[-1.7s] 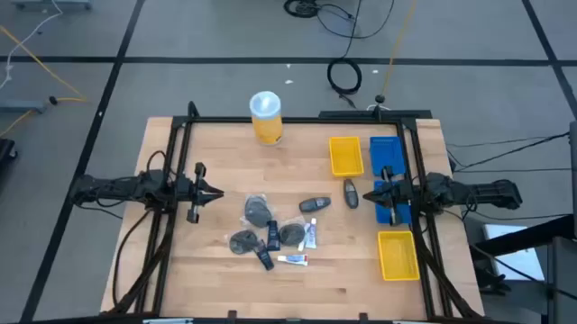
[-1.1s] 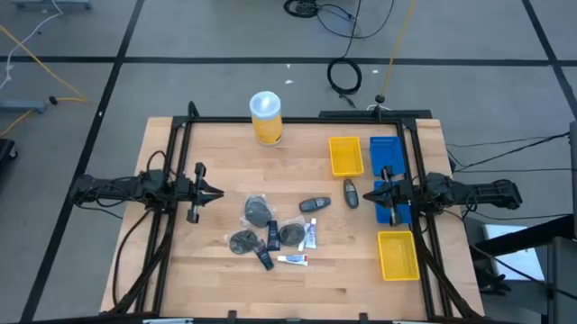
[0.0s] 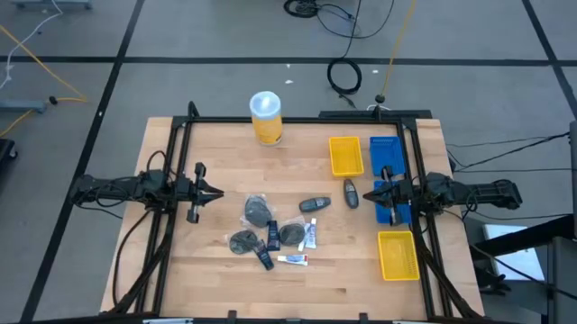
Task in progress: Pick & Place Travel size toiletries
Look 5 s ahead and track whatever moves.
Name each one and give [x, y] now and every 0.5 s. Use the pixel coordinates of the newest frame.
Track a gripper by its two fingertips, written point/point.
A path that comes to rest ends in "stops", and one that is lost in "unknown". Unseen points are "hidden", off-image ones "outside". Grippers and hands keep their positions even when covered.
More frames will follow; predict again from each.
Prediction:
gray roll-on bottle: [315, 204] [315, 204] [315, 204] [315, 204] [315, 204] [318, 177] [320, 160] hidden hidden hidden [346, 158]
robot's right gripper: [361, 199]/[361, 199] [361, 209]/[361, 209] [324, 208]/[324, 207] [310, 210]/[309, 196] [309, 214]/[308, 199] [306, 204]/[308, 193] [327, 146]/[337, 140] [335, 149]/[346, 145] [336, 152]/[347, 149] [336, 154]/[347, 151] [330, 158]/[340, 151]

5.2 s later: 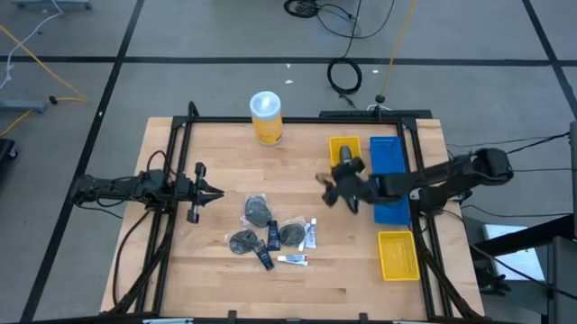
white toothpaste tube: [311, 234] [311, 234] [310, 235] [307, 238] [308, 238] [308, 238] [310, 238] [313, 237] [316, 236] [326, 226] [349, 203]
round dark item in plastic wrap: [291, 234] [291, 234] [291, 234] [291, 233] [292, 234] [293, 234] [294, 235] [296, 236] [299, 238] [302, 239] [304, 239]
robot's right gripper: [321, 177]/[329, 168] [306, 224]/[309, 214] [313, 229]/[318, 216] [309, 238]/[313, 225] [304, 234]/[308, 222] [302, 242]/[306, 229] [310, 239]/[313, 228] [314, 237]/[318, 222] [320, 240]/[323, 229] [321, 232]/[321, 231] [343, 203]/[343, 203]

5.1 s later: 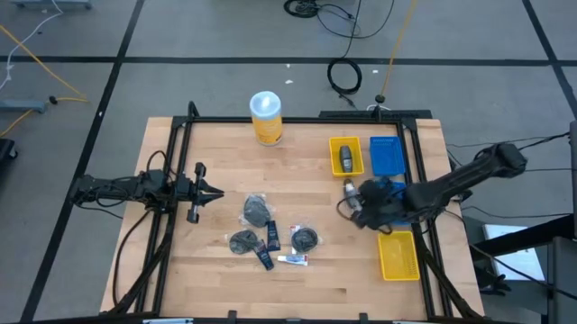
white toothpaste tube: [353, 198] hidden hidden hidden [376, 205] [376, 205] hidden hidden [377, 206] stops
robot's right gripper: [355, 197]/[356, 197] [384, 198]/[384, 198] [382, 203]/[382, 203] [381, 203]/[384, 202] [375, 200]/[382, 196] [366, 191]/[371, 186] [346, 216]/[343, 209] [311, 233]/[310, 224] [304, 234]/[304, 217] [302, 232]/[298, 220] [302, 231]/[300, 226]

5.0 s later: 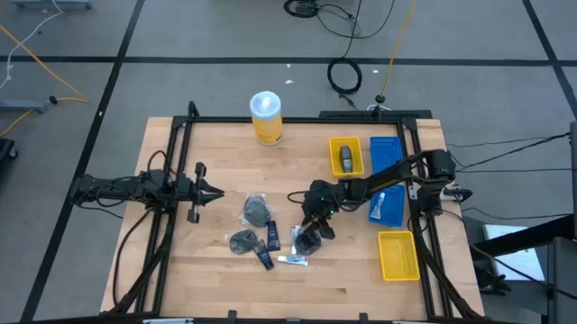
round dark item in plastic wrap: [307, 242] [309, 238] [311, 230] [312, 227] [313, 228] [314, 229] hidden hidden hidden [383, 159] [383, 159]
robot's right gripper: [302, 231]/[300, 226] [303, 226]/[303, 226] [308, 214]/[308, 214] [308, 211]/[308, 210] [302, 224]/[301, 211] [302, 229]/[299, 221] [300, 212]/[300, 212] [355, 149]/[355, 149] [388, 138]/[388, 138] [390, 139]/[390, 139] [382, 136]/[391, 134]

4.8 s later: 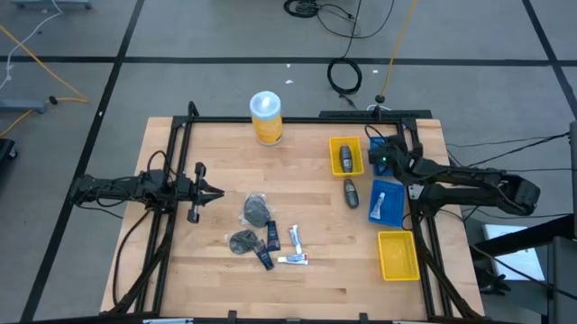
dark navy tube: [273, 236] [273, 236] [273, 236] [273, 236] [273, 236] hidden hidden hidden [290, 196] hidden hidden
robot's right gripper: [388, 141]/[391, 140] [367, 133]/[376, 130] [329, 176]/[332, 169] [281, 221]/[281, 212] [263, 232]/[265, 213] [269, 231]/[273, 213] [281, 214]/[285, 196] [290, 210]/[295, 192] [295, 206]/[291, 189] [299, 205]/[299, 198] [345, 234]/[349, 228]

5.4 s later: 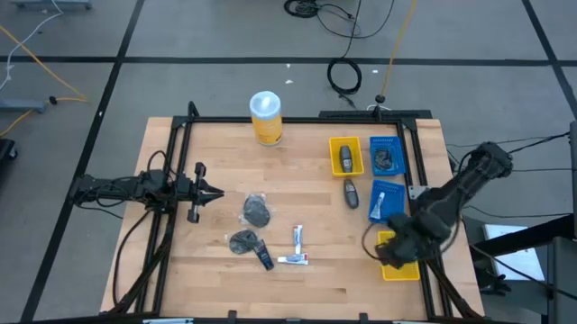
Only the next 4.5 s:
white toothpaste tube: [298, 238] [298, 238] [298, 238] [298, 238] [298, 238] [298, 238] [298, 238] [305, 235] [312, 230] [320, 225]
robot's right gripper: [400, 256]/[408, 253] [398, 264]/[406, 262] [389, 257]/[402, 253] [355, 234]/[361, 227] [316, 232]/[317, 218] [301, 226]/[302, 211] [300, 248]/[293, 230] [301, 247]/[291, 235] [299, 244]/[295, 238] [310, 228]/[310, 225]

